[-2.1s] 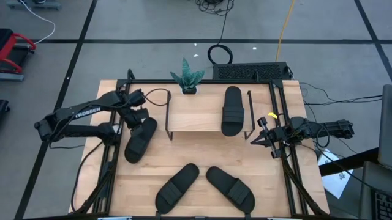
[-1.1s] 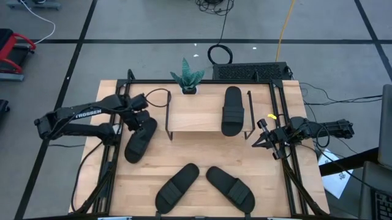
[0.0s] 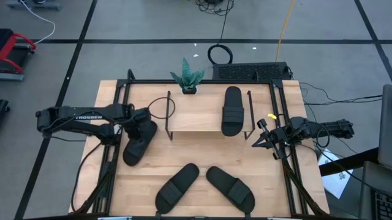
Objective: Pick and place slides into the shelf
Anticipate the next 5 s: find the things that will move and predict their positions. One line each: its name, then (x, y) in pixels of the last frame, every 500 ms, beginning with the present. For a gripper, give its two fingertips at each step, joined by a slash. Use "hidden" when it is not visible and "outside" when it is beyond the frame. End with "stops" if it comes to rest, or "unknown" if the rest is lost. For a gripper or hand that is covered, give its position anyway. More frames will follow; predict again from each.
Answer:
black slide sandal: (140, 143) (138, 149) (138, 149) (137, 150) (136, 151) (148, 142) (171, 133) (194, 128) (198, 127) (199, 123) (198, 121)
robot's left gripper: (140, 141)/(143, 149) (143, 149)/(143, 154) (140, 151)/(140, 158) (133, 153)/(134, 159) (135, 158)/(135, 158) (147, 152)/(147, 153) (173, 144)/(173, 144) (199, 133)/(199, 133) (205, 130)/(205, 130) (206, 123)/(206, 124) (205, 119)/(206, 119)

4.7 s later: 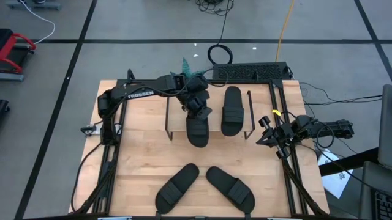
robot's left gripper: (206, 121)/(206, 121) (206, 120)/(206, 121) (204, 116)/(208, 118) (211, 105)/(215, 109) (197, 111)/(196, 125) (195, 121)/(196, 132) (195, 119)/(197, 129) (197, 124)/(197, 135) (197, 118)/(197, 128) (197, 121)/(197, 122) (201, 119)/(201, 119)

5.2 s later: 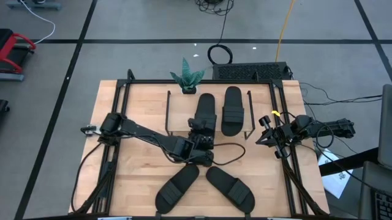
robot's left gripper: (205, 120)/(205, 120) (206, 118)/(206, 118) (206, 116)/(206, 116) (208, 117)/(208, 119) (208, 117)/(209, 121) (208, 120)/(209, 126) (211, 140)/(212, 142) (210, 144)/(210, 144) (209, 140)/(209, 140) (206, 160)/(206, 160) (190, 148)/(190, 148)

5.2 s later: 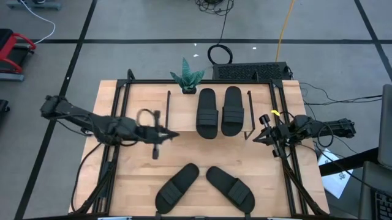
robot's left gripper: (179, 134)/(179, 134) (165, 135)/(165, 135) (162, 138)/(162, 138) (162, 135)/(162, 136) stops
robot's right gripper: (255, 140)/(255, 140) (254, 143)/(254, 143) (252, 141)/(252, 141) (259, 150)/(259, 150) (258, 168)/(257, 167) (262, 184)/(261, 182) (255, 190)/(254, 190) (254, 207)/(254, 207) (252, 207)/(252, 207) (251, 206)/(251, 204) (247, 202)/(243, 194)

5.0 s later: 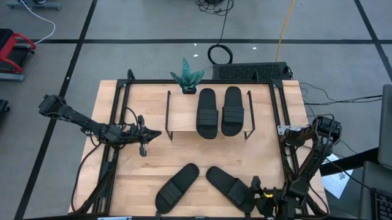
black slide sandal: (231, 189) (229, 187) (226, 186) (225, 182) (228, 171) (231, 160) (233, 151) (232, 144) (232, 137) stops
robot's right gripper: (247, 202)/(243, 194) (245, 195)/(242, 188) (238, 188)/(236, 182) (233, 183)/(233, 182) (239, 174)/(239, 174) (248, 156)/(248, 156) (240, 148)/(240, 147) (237, 138)/(237, 138) (237, 136)/(237, 136) (234, 142)/(237, 139) (233, 147)/(239, 139)

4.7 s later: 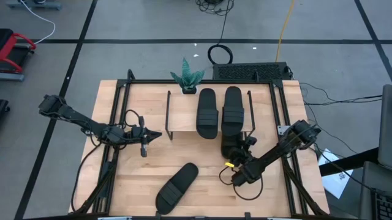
robot's right gripper: (234, 144)/(237, 139) (234, 149)/(239, 140) (237, 156)/(240, 149) (231, 165)/(231, 164) (227, 166)/(227, 166) (228, 162)/(228, 162) (232, 157)/(232, 157) (231, 156)/(231, 156) (232, 158)/(232, 158) (239, 160)/(239, 160) (241, 157)/(241, 157)

